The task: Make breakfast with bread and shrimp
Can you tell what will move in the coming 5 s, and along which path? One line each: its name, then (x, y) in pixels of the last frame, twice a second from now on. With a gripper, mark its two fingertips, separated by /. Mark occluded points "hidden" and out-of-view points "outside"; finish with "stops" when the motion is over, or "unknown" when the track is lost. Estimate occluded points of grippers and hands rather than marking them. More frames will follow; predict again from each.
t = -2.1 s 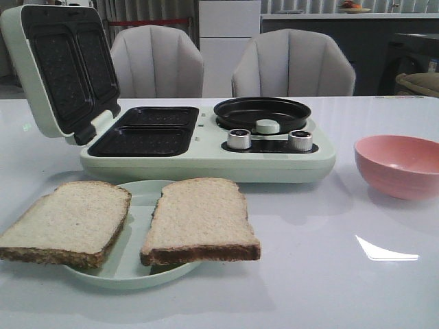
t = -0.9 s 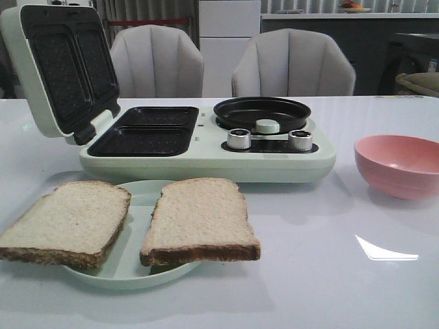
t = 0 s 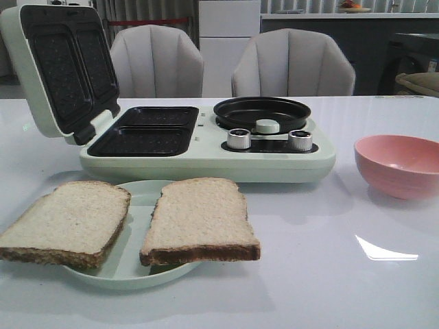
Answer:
bread slice: (70, 223) (70, 223) (70, 223) (70, 223) (70, 223) (70, 223) (70, 223) (70, 223) (75, 223) (85, 220) (87, 203)
robot's left gripper: outside outside outside outside outside outside outside (21, 217)/outside (46, 211)/(23, 269) (50, 212)/(31, 263) (44, 230)/(38, 245)

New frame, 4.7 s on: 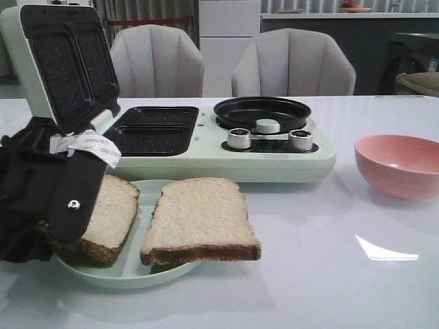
bread slice: (89, 218) (86, 192) (101, 131) (127, 54) (144, 39) (157, 68) (158, 96) (156, 112) stops
robot's left gripper: (49, 229)/(40, 252) (42, 214)/(36, 229) (55, 119)/(54, 134) (94, 26)/(95, 40) (118, 21)/(120, 32) (143, 59)/(145, 68) (137, 86)/(139, 94) (138, 100)/(144, 124) (131, 87)/(145, 119) (114, 67)/(137, 96) outside/(152, 2)

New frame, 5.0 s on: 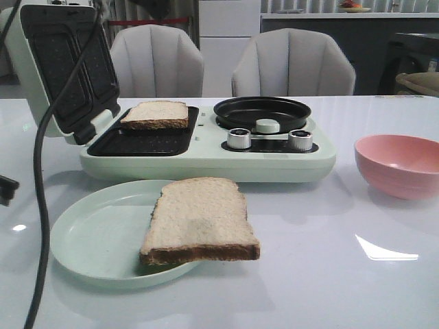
robot's left gripper: outside/(153, 5) outside outside outside stops
robot's right gripper: outside outside outside outside outside outside outside outside outside (322, 119)/(366, 138) (231, 174)/(264, 196)

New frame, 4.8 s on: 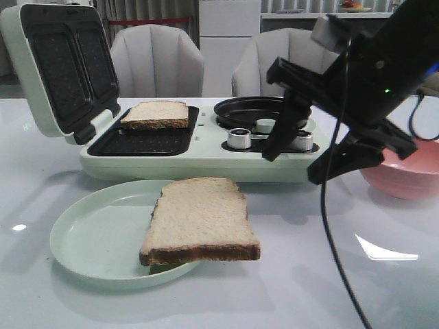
bread slice: (200, 222) (203, 203) (206, 183) (208, 164) (185, 90) (152, 82) (145, 117) (146, 122) (148, 123) (142, 126) (141, 126)
robot's right gripper: (269, 154)/(307, 175) (214, 183)/(243, 207) (209, 194)/(224, 208) (220, 121)/(229, 137) (202, 51)/(211, 67) (163, 47)/(175, 60) (157, 91)/(169, 101) (161, 98)/(173, 107) (161, 95)/(180, 106) (144, 88)/(177, 93) (181, 26)/(213, 30)

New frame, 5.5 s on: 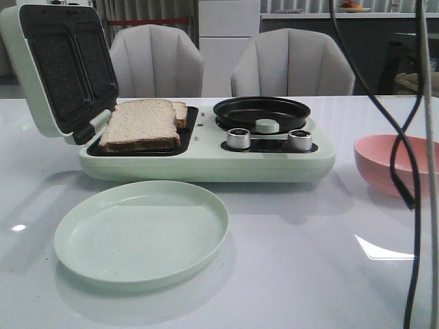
robot's left gripper: outside outside outside outside outside outside outside outside outside outside/(12, 7) (8, 36)/(24, 14)

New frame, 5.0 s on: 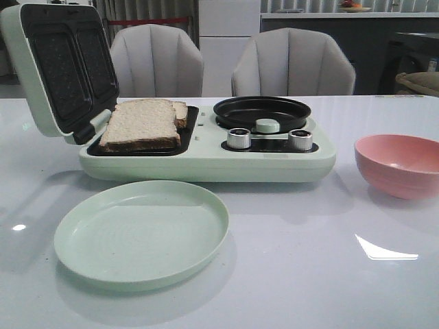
mint green sandwich maker lid: (62, 71) (94, 74) (120, 87) (136, 105) (142, 110) stops
robot's left gripper: (9, 36)/(24, 14) (51, 19)/(59, 8) (159, 62)/(165, 57) (180, 98)/(187, 94) (153, 29)/(160, 26) outside outside stops

